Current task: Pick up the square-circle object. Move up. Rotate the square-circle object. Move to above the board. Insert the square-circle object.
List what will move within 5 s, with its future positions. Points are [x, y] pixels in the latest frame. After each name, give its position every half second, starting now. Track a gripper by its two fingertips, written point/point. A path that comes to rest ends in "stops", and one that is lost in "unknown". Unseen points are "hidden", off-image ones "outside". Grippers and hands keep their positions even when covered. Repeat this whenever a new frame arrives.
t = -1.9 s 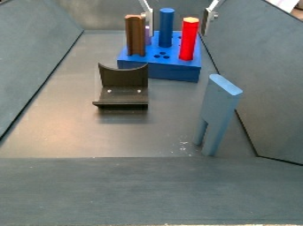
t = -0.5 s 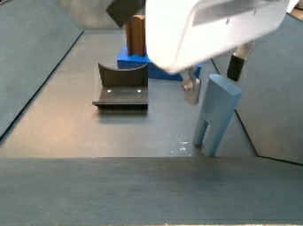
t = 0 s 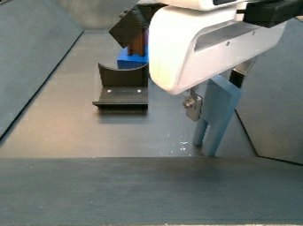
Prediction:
light blue two-pronged square-circle object: [216, 115] [216, 115] [216, 115] [215, 116] [214, 107] [214, 91] [214, 75] [205, 41] [196, 21] [195, 19] [195, 18]
gripper: [196, 115]/[231, 94] [193, 114]/[231, 96] [195, 115]/[234, 99] [206, 111]/[224, 103] [203, 110]/[221, 103] [205, 100]/[224, 93] [205, 68]/[225, 63] [197, 29]/[215, 26] [190, 2]/[207, 0] outside outside

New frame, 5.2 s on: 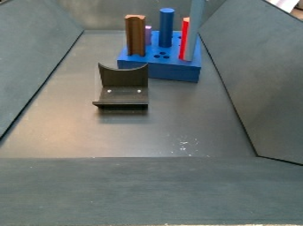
light blue two-pronged square-circle object: [195, 17] [195, 18] [195, 18] [195, 18] [195, 18] [195, 18] [195, 18] [195, 18] [195, 19] [196, 24] [193, 43]
gripper: outside outside/[208, 1] outside/[206, 1] outside/[203, 1] outside/[200, 1] outside/[196, 1] outside/[193, 1] outside outside [208, 4]/[189, 4] [202, 35]/[185, 35]

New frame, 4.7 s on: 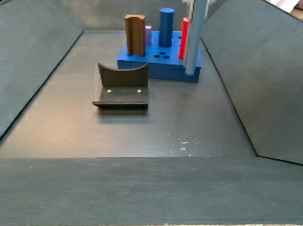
light blue two-pronged square-circle object: [196, 31] [192, 51] [189, 66] stops
gripper: [205, 17]/[187, 17] [200, 46]/[183, 46] [207, 51]/[171, 51] [213, 26]/[173, 25] [213, 20]/[176, 23] [209, 19]/[181, 26] [203, 17]/[187, 29] [197, 16]/[194, 30] [190, 16]/[202, 30] [184, 17]/[209, 30] [179, 18]/[214, 28]

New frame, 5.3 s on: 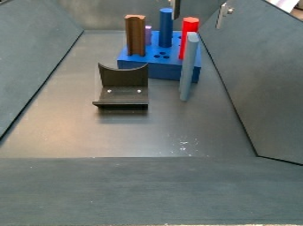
light blue two-pronged square-circle object: [189, 66] [189, 66] [189, 66] [189, 66] [192, 58] [199, 27] [205, 4] [203, 0] hidden hidden hidden
gripper: [177, 19]/[215, 27] [175, 21]/[216, 25] [176, 27]/[216, 27] [173, 51]/[210, 50] [184, 49]/[200, 49] [193, 16]/[210, 18] outside outside outside outside outside

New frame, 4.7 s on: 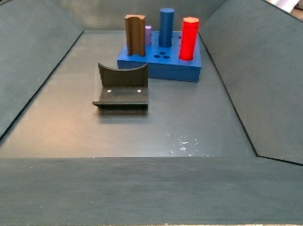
light blue two-pronged square-circle object: hidden hidden [183, 0] [182, 0] [183, 0] [187, 9] [189, 14] [188, 16] [188, 16] [192, 19] [196, 22]
gripper: outside outside outside outside outside outside [192, 1]/[192, 5] [190, 1]/[190, 5] [190, 1]/[190, 5] [196, 11]/[197, 15] [196, 16]/[196, 20]

